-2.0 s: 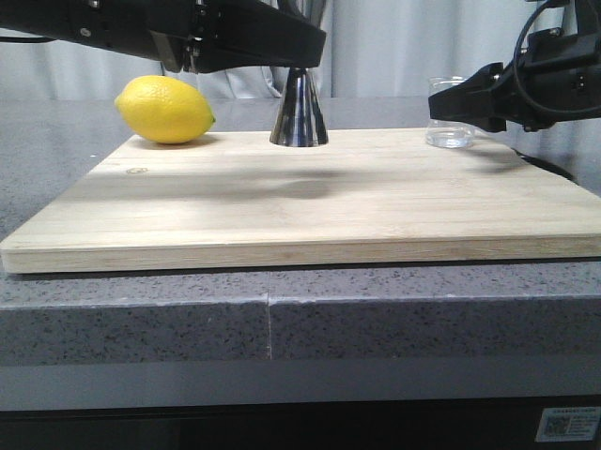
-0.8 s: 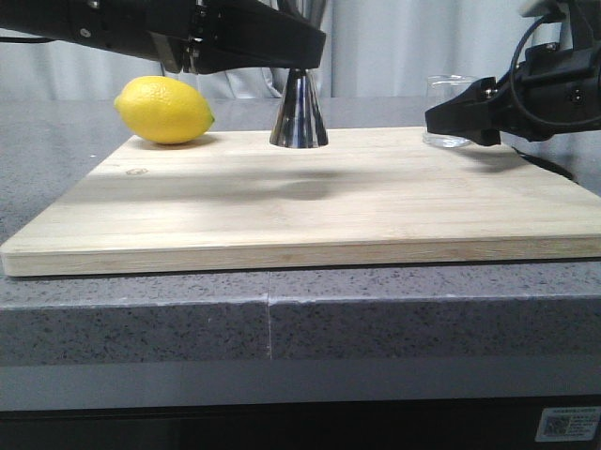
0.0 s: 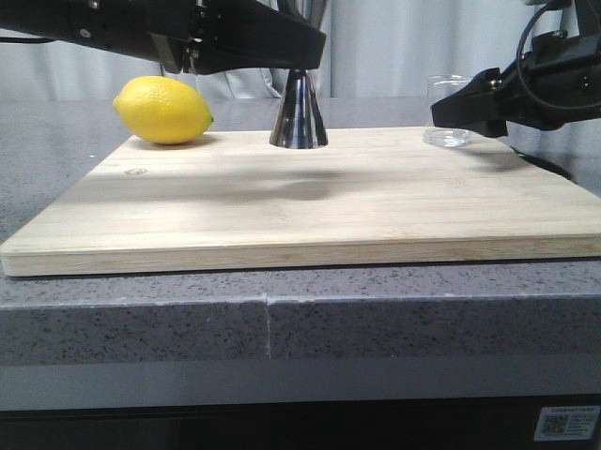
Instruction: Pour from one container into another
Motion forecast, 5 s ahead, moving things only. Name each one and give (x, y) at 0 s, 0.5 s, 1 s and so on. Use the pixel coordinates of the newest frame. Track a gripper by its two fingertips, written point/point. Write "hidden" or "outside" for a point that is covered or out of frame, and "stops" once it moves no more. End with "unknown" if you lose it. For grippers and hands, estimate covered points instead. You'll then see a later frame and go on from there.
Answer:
steel double-cone jigger: (300, 66) (300, 67) (300, 67) (299, 67) (272, 63) (238, 58) (226, 63) (216, 68) (217, 76) (219, 97) (220, 98)
robot's left gripper: (315, 49)/(319, 49) (315, 51)/(319, 51) (315, 51)/(319, 51) (314, 52)/(318, 51) (284, 51)/(288, 50) (245, 49)/(249, 49) (230, 48)/(233, 49) (229, 63)/(232, 66) (230, 73)/(234, 75) (233, 92)/(237, 94) (236, 98)/(239, 100)
robot's right gripper: (442, 115)/(476, 103) (439, 127)/(471, 116) (448, 113)/(481, 101) (459, 98)/(492, 85) outside outside stops

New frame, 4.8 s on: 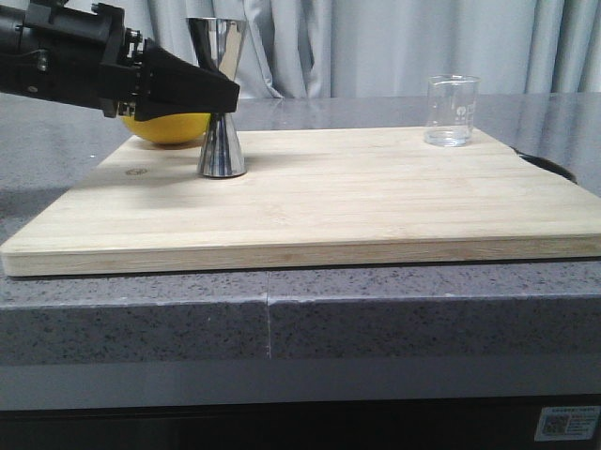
robot's left gripper: (234, 96)/(238, 98) (236, 99)/(239, 100) (236, 99)/(239, 100) (236, 99)/(239, 100) (235, 103)/(240, 104) (233, 104)/(241, 105) (232, 102)/(241, 103) (194, 88)/(200, 87) (138, 38)/(142, 34) outside outside

